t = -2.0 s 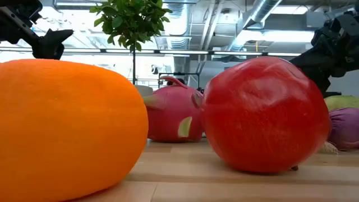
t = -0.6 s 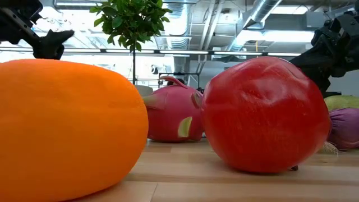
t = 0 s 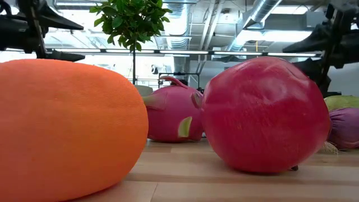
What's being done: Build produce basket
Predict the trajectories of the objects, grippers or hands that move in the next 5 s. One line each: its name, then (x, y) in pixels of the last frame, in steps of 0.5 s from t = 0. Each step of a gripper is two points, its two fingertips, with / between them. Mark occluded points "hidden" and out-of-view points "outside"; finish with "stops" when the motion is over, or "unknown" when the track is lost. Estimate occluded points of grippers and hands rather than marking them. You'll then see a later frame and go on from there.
left gripper: (85, 57)/(84, 28) (84, 62)/(86, 34) (85, 6)/(84, 0) (89, 4)/(89, 0) (88, 10)/(90, 0) (88, 13)/(90, 0) (87, 14)/(90, 0) (87, 15)/(90, 0) (86, 16)/(89, 0) stops
right gripper: (282, 50)/(279, 65) (280, 39)/(272, 56) outside (279, 19)/(274, 7) (282, 52)/(261, 16) (323, 85)/(305, 57) (347, 124)/(328, 110) (355, 123)/(337, 112) (358, 89)/(354, 78) (358, 97)/(358, 88) (358, 114)/(358, 106)

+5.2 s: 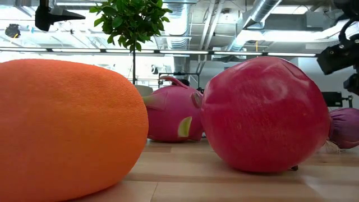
green pear: hidden (347, 93) (247, 45) (225, 75) hidden hidden hidden hidden hidden hidden hidden
right gripper: (358, 123)/(358, 115) (358, 90)/(341, 84) (239, 37)/(259, 47) (216, 84)/(231, 86) (213, 107)/(228, 107) (210, 109)/(230, 109) (215, 84)/(232, 86) (250, 38)/(262, 52) (266, 28)/(269, 6) (218, 33)/(223, 11) (210, 39)/(243, 6)

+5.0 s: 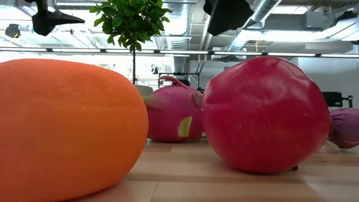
red pomegranate: (265, 114) (273, 114) (254, 85) (233, 52) (215, 31) (218, 77) hidden hidden hidden hidden hidden
right gripper: (210, 35)/(241, 0) (216, 96)/(263, 87) (220, 74)/(243, 67) (224, 47)/(219, 39) (227, 30)/(200, 22) (227, 75)/(205, 75) (226, 101)/(207, 102) (227, 104)/(205, 105) (204, 77)/(184, 72) (171, 39)/(157, 26) (136, 54)/(126, 46)

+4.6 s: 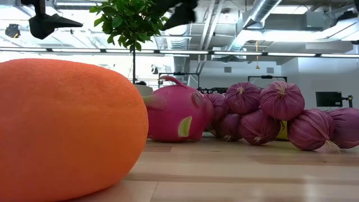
red bell pepper: hidden hidden hidden hidden hidden hidden (158, 44) (194, 68) (201, 91) (206, 99) hidden
left gripper: (83, 25)/(88, 0) (82, 27)/(87, 0) (82, 28)/(87, 0) (82, 28)/(87, 0) (82, 29)/(87, 0) (82, 30)/(87, 0) (82, 30)/(87, 0) (82, 31)/(88, 0) (83, 31)/(88, 0) (83, 32)/(88, 0) (81, 34)/(87, 2)
right gripper: (163, 29)/(149, 14) (127, 63)/(118, 57) (133, 83)/(122, 79) (139, 103)/(126, 101) (146, 101)/(133, 100) (154, 68)/(143, 66) (168, 44)/(159, 43) (202, 66)/(194, 68) (208, 91)/(200, 92) (212, 99)/(204, 100) (214, 102)/(204, 102)

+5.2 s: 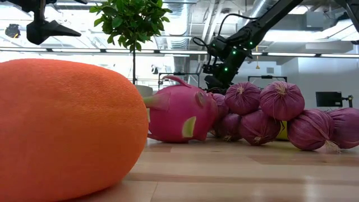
pink dragon fruit: (181, 113) (181, 113) (181, 113) (181, 113) (181, 113) (182, 113) (185, 112) (188, 112) (191, 112) stops
bunch of purple onions: (283, 117) (283, 117) (283, 117) (283, 117) (283, 117) (286, 117) (294, 117) (298, 117) stops
watermelon slice: hidden hidden hidden hidden hidden hidden hidden hidden hidden (219, 70) (223, 86)
yellow fruit: (279, 123) (279, 123) (279, 123) (279, 123) (279, 123) (281, 122) (284, 121) stops
left gripper: (81, 35)/(87, 3) (81, 35)/(87, 3) (81, 35)/(87, 3) (81, 35)/(87, 3) (80, 35)/(85, 2) (80, 35)/(85, 1) (79, 35)/(85, 2) (79, 36)/(85, 2) (79, 36)/(86, 3) (79, 38)/(86, 5) (77, 42)/(86, 10)
right gripper: (215, 103)/(203, 103) (218, 103)/(203, 103) (223, 89)/(212, 84) (212, 60)/(202, 45) (190, 73)/(173, 59) (194, 109)/(172, 102) (191, 109)/(176, 105) (196, 102)/(188, 100) (213, 83)/(211, 85) (227, 71)/(231, 75) (229, 86)/(236, 89)

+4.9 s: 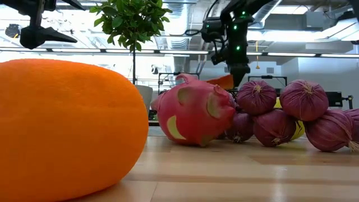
pink dragon fruit: (194, 112) (194, 112) (194, 112) (194, 112) (194, 112) (194, 112) (194, 112) (192, 111) (207, 111) (211, 111) (201, 111)
watermelon slice: (222, 84) (225, 93) hidden hidden hidden hidden hidden hidden hidden hidden hidden
right gripper: (229, 84)/(235, 87) (232, 94)/(238, 96) (232, 96)/(241, 98) (234, 81)/(242, 86) (238, 43)/(242, 49) outside (194, 80)/(181, 80) (178, 121)/(165, 119) (185, 120)/(172, 118) (192, 117)/(179, 116) (199, 112)/(185, 111)

